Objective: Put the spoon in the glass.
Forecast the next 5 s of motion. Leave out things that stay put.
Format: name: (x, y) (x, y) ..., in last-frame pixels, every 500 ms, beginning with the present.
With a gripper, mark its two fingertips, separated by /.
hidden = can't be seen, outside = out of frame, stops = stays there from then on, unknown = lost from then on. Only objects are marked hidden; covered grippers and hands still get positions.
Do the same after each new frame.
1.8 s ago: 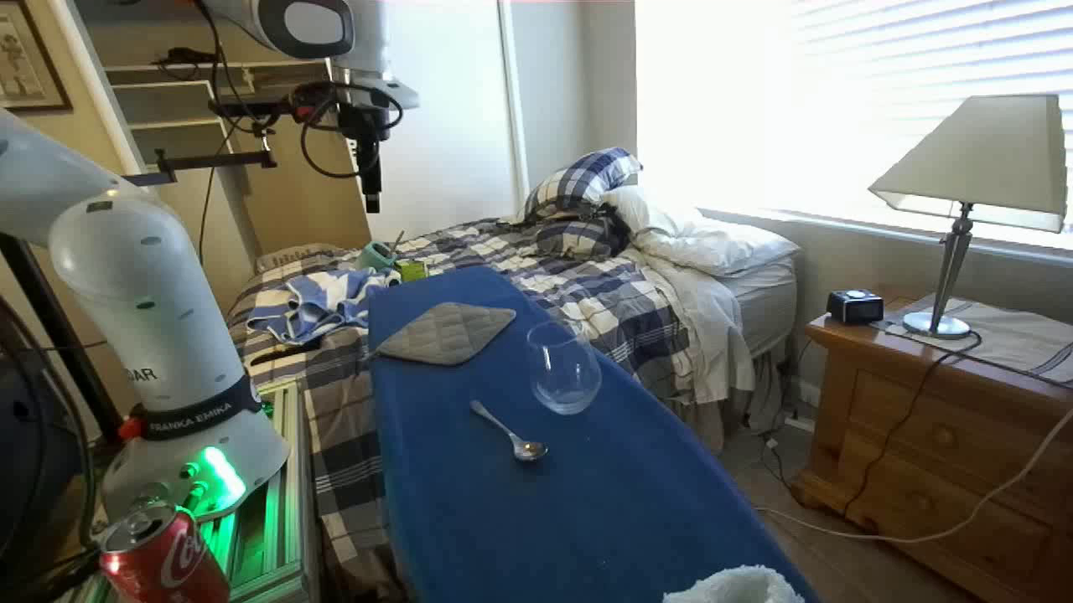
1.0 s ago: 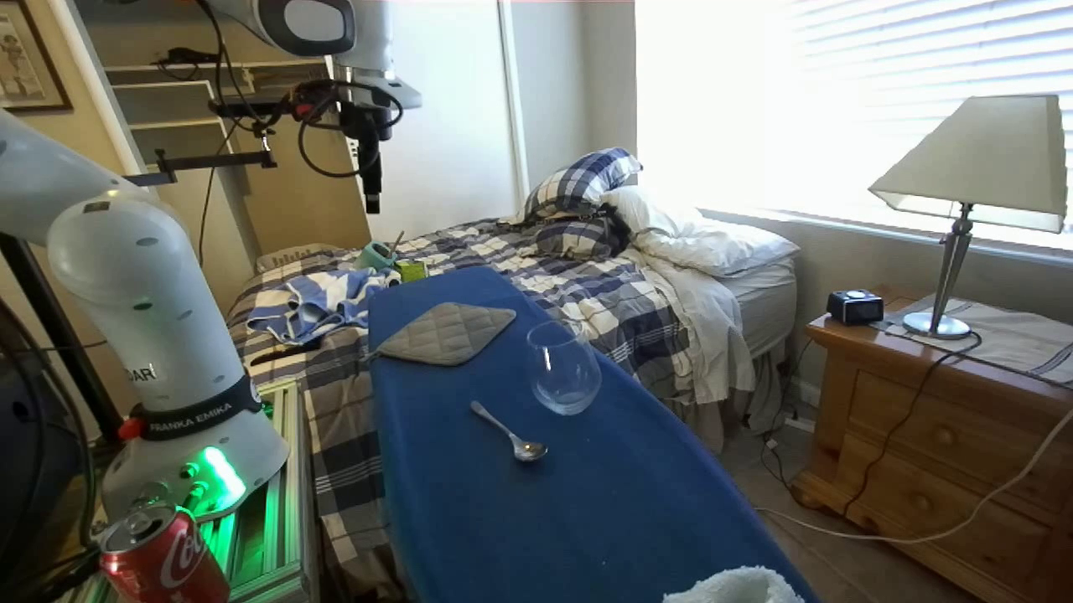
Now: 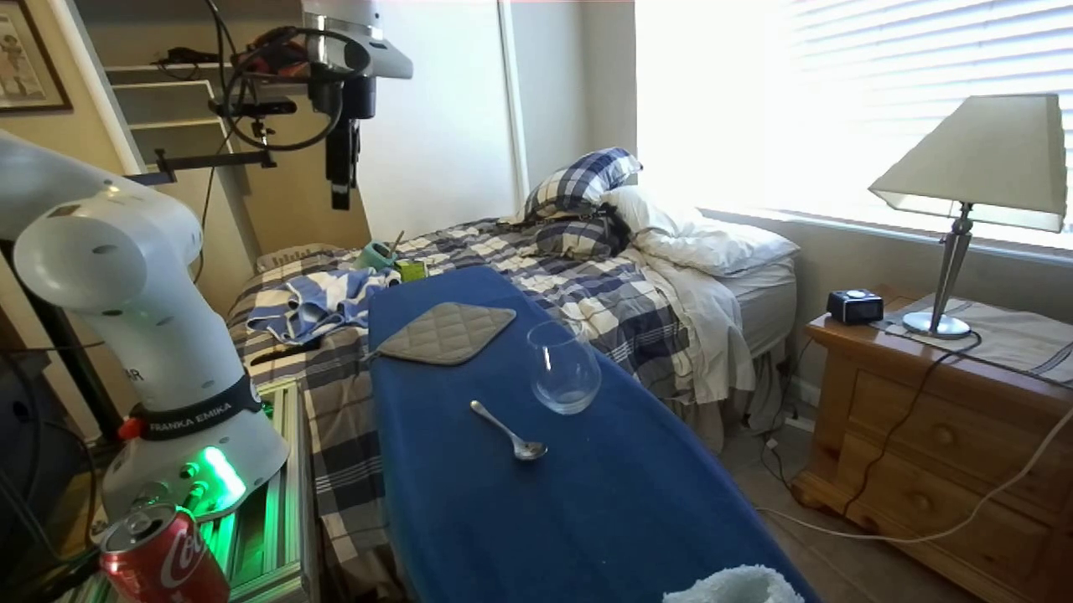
gripper: (341, 208)/(349, 189) (352, 221)/(366, 199) (405, 271)/(403, 236) (442, 299)/(431, 256) (456, 328)/(443, 280) (486, 412)/(462, 352) (512, 455)/(480, 391) (530, 476)/(493, 410) (534, 476)/(507, 431) (537, 473)/(511, 433) (530, 459)/(519, 444)

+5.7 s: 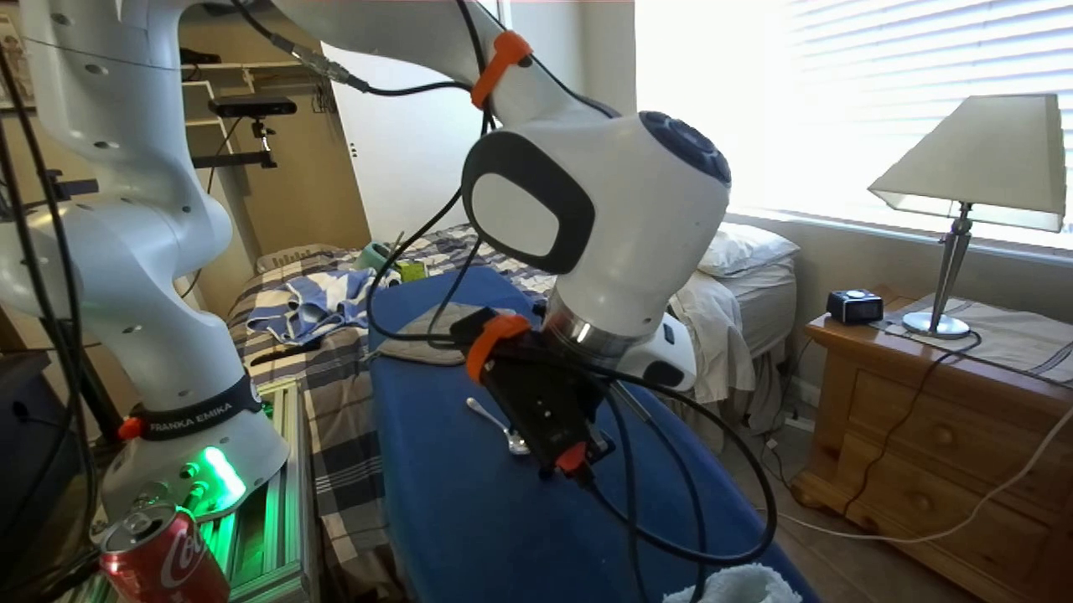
metal spoon: (506, 429) (505, 424) (503, 419) (491, 417) stops
gripper: (542, 473)/(514, 434) (535, 458)/(530, 451) (534, 438)/(530, 434) (510, 362)/(507, 358) (514, 343)/(499, 323) (528, 419)/(491, 363) (546, 451)/(504, 387) (542, 454)/(504, 392) (540, 453)/(504, 391) (528, 446)/(495, 383) (515, 440)/(493, 396)

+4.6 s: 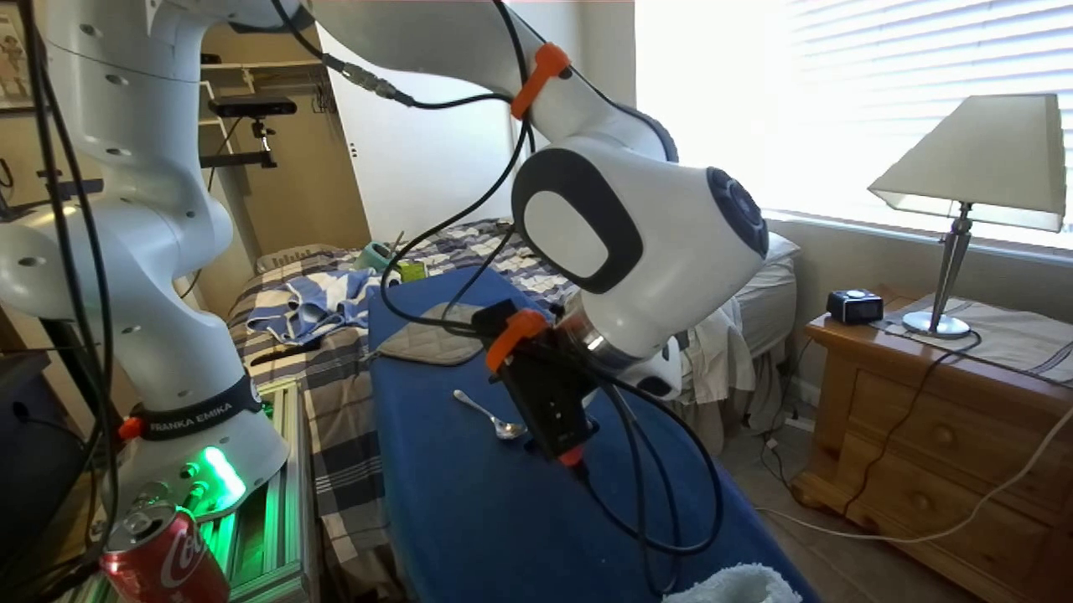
metal spoon: (491, 417) (488, 414) (482, 410) (479, 408) (478, 407) (478, 407) (474, 405) (471, 402) (473, 379) (480, 329) (488, 285)
gripper: (525, 445)/(493, 385) (514, 439)/(493, 397) (504, 425)/(499, 415) (508, 438)/(493, 408) (509, 444)/(481, 384) (505, 442)/(480, 388) (495, 432)/(485, 411) (491, 426)/(489, 423) (487, 404)/(486, 401) (501, 336)/(500, 333) (496, 279)/(495, 277)

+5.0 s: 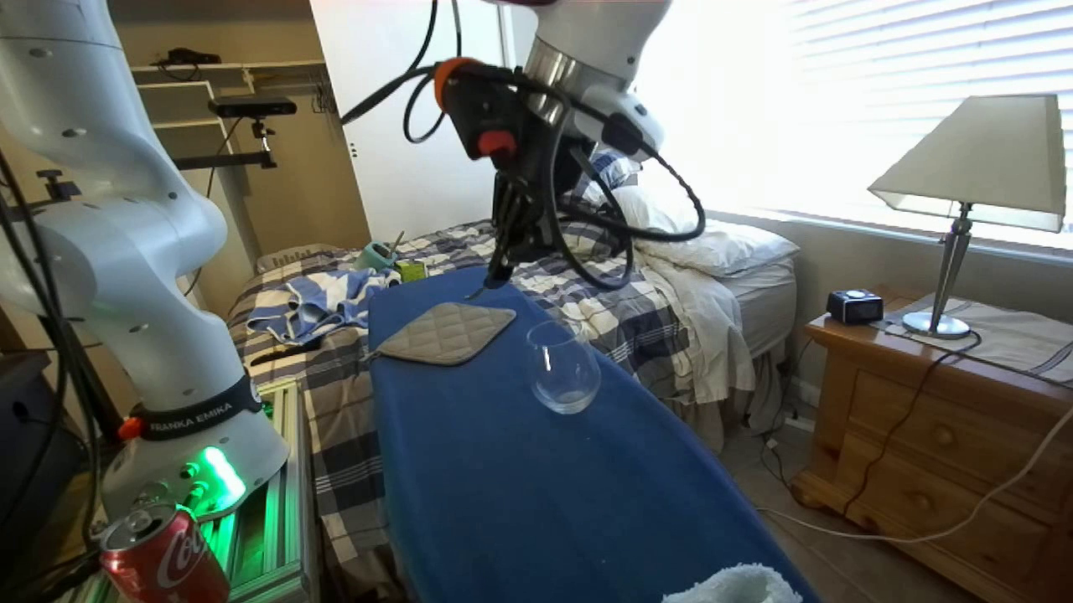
metal spoon: (488, 285) (495, 274) (513, 277) (534, 284) (550, 294) (559, 308) (568, 323) (573, 332) (566, 338) (543, 349) (540, 347)
gripper: (496, 279)/(495, 277) (499, 248)/(498, 246) (511, 232)/(511, 230) (533, 236)/(533, 234) (556, 269)/(556, 267) (573, 288)/(573, 287) (575, 299)/(575, 297) (577, 306)/(577, 304) (580, 305)/(580, 304) (585, 307)/(585, 300) (595, 302)/(595, 283)

